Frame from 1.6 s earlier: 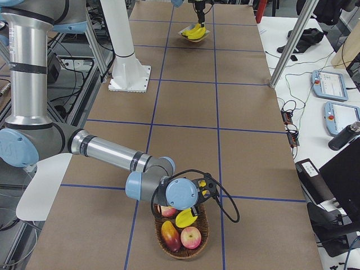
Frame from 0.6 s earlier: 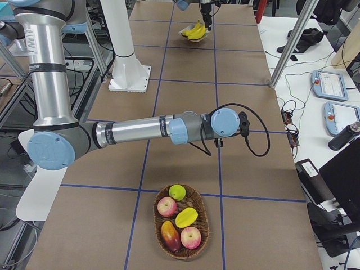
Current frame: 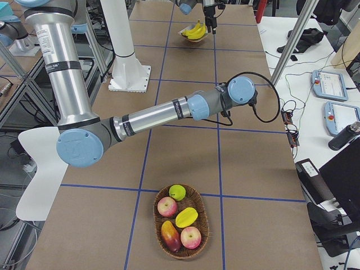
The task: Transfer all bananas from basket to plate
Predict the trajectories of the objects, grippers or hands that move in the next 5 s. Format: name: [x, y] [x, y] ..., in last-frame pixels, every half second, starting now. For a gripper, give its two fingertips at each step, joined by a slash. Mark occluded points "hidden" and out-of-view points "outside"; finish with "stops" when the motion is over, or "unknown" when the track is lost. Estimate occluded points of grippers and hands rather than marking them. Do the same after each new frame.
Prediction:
yellow banana: hidden hidden [231, 74] [222, 66] [210, 56] [208, 50] [206, 44] [205, 42] [204, 39] stops
robot's left gripper: [209, 35]/[213, 36] [209, 36]/[213, 38] [209, 36]/[213, 38] [208, 38]/[213, 38] [204, 40]/[210, 37] [202, 40]/[208, 35] [200, 42]/[206, 35] [201, 44]/[207, 36] [200, 46]/[206, 38] stops
robot's right gripper: [220, 97]/[221, 107] [226, 83]/[227, 92] [226, 73]/[227, 81] [218, 62]/[217, 70] [209, 51]/[208, 59] [204, 47]/[202, 54] [201, 42]/[200, 50] [200, 39]/[198, 46] stops

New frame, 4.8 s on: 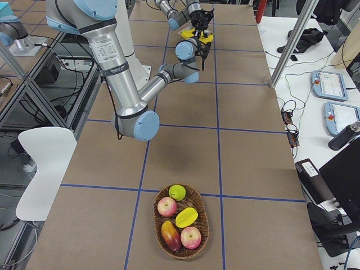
yellow banana: [203, 39] [203, 39] [202, 38] [202, 38] [202, 35] [202, 32] [201, 29] [200, 30] [199, 30] stops
robot's left gripper: [200, 47]/[205, 39] [201, 46]/[206, 40] [201, 47]/[205, 42] [201, 46]/[204, 42] [201, 45]/[204, 42] [205, 36]/[208, 35] [204, 35]/[207, 35] [201, 33]/[203, 34] [199, 33]/[201, 35] [200, 36]/[203, 38] [199, 37]/[202, 39]
robot's right gripper: [199, 37]/[197, 44] [198, 37]/[196, 45] [198, 37]/[196, 44] [198, 33]/[193, 47] [197, 43]/[193, 58] [202, 68]/[200, 83] [209, 97]/[209, 112] [217, 120]/[220, 137] [217, 132]/[219, 150] [215, 134]/[218, 151] [215, 134]/[218, 152]

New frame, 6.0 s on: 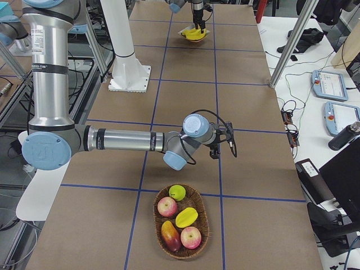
robot's left gripper: [196, 31]/[202, 35] [199, 18]/[199, 23] [202, 9]/[200, 13] [204, 7]/[201, 11] [206, 5]/[204, 9] stops
robot's right gripper: [216, 135]/[218, 153] [218, 141]/[220, 160] [217, 153]/[222, 171] [218, 156]/[224, 175] [215, 152]/[222, 171] [213, 154]/[219, 172] [212, 154]/[219, 173] [212, 154]/[218, 172] [211, 154]/[217, 173] [209, 156]/[215, 175] [208, 157]/[214, 175]

